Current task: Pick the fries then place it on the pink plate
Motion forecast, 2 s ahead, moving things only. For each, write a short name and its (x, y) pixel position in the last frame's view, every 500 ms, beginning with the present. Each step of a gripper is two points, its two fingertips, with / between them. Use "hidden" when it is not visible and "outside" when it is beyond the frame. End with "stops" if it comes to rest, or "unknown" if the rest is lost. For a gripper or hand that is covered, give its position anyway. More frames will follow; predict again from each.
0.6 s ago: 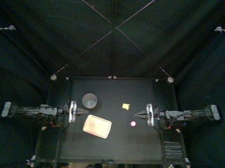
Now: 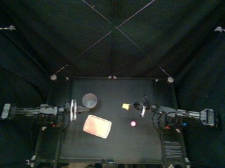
right gripper: (130, 104)/(130, 105) (130, 104)/(130, 105) (127, 106)/(126, 107) (126, 105)/(125, 108) (126, 105)/(123, 109)

